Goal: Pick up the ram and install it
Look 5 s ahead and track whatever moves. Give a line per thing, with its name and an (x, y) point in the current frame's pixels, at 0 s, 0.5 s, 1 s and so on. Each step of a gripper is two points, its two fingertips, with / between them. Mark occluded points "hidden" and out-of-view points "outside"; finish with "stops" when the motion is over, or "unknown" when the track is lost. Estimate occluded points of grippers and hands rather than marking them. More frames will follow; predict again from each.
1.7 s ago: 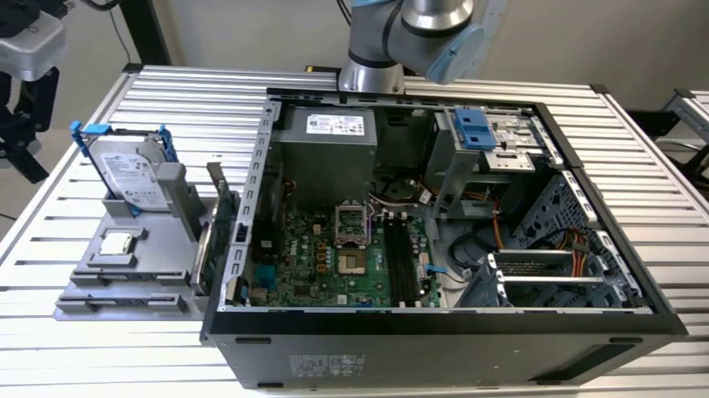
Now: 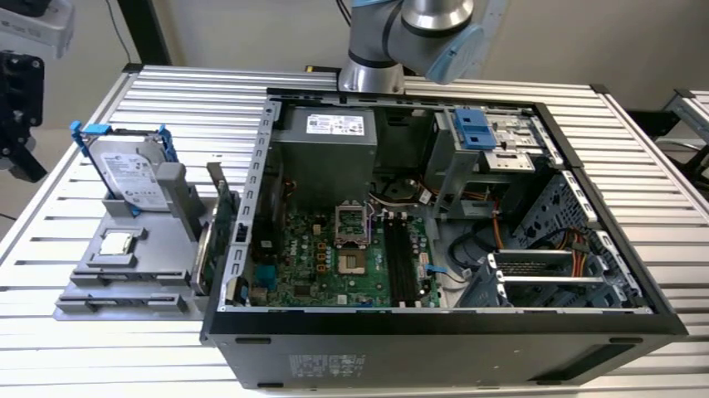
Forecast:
gripper: (34, 174)/(34, 174) (33, 174)/(33, 174) (32, 175)/(32, 175) (31, 175)/(31, 175) (30, 175)/(30, 175) (29, 175)/(29, 175) (30, 176)/(30, 176) (31, 178)/(31, 178) (32, 179)/(32, 179) (33, 179)/(33, 179) (41, 137)/(4, 207)

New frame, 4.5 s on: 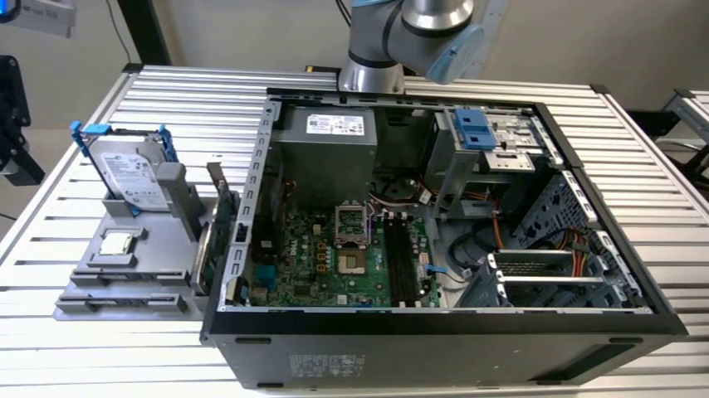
gripper: (33, 179)/(33, 179) (41, 137)/(4, 207) (41, 137)/(4, 207) (41, 137)/(4, 207) (44, 139)/(8, 209) (48, 145)/(13, 215) (51, 150)/(17, 219) (53, 153)/(20, 222) (56, 157)/(23, 226) (58, 160)/(26, 229) (61, 164)/(30, 232)

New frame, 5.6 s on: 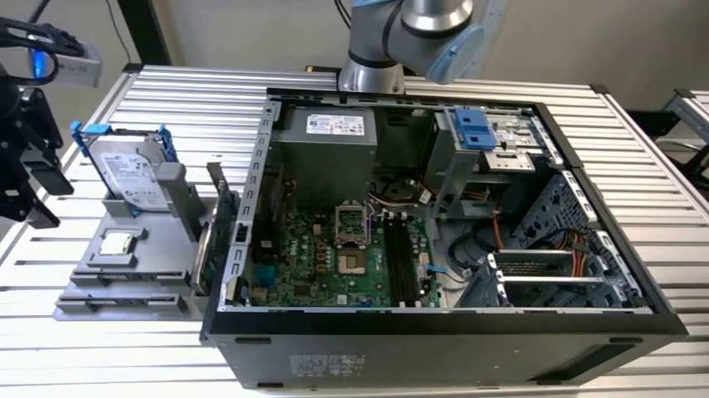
gripper: (65, 169)/(34, 237) (68, 173)/(38, 241) (70, 177)/(42, 245) (71, 178)/(42, 245) (72, 179)/(44, 247) (75, 184)/(48, 251) (78, 188)/(51, 254) (80, 191)/(54, 257) (83, 194)/(58, 260) (84, 197)/(59, 262) (86, 200)/(62, 265)

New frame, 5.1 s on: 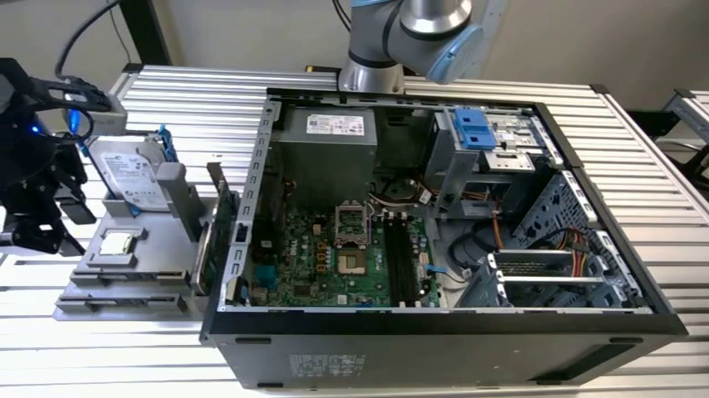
gripper: (87, 200)/(63, 266) (88, 202)/(65, 267) (90, 205)/(67, 270) (92, 208)/(70, 272) (93, 209)/(70, 274) (95, 213)/(73, 277) (98, 217)/(77, 281) (99, 221)/(77, 284) (98, 227)/(75, 291) (94, 236)/(70, 303) (94, 243)/(70, 311)

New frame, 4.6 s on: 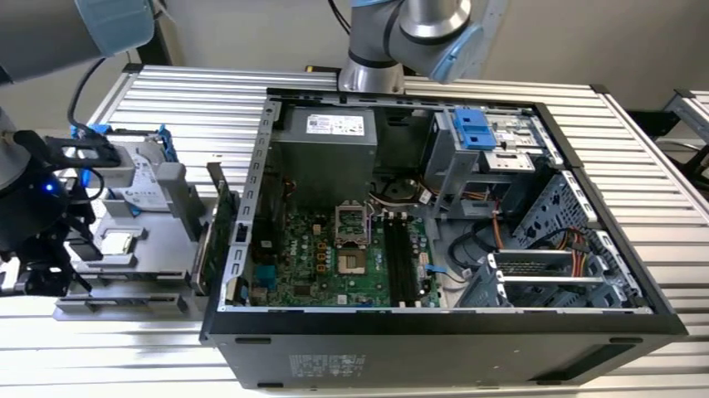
gripper: (94, 238)/(70, 305) (95, 244)/(71, 311) (97, 248)/(74, 316) (99, 253)/(75, 321) (101, 257)/(78, 325) (103, 260)/(81, 328) (105, 263)/(84, 330) stops

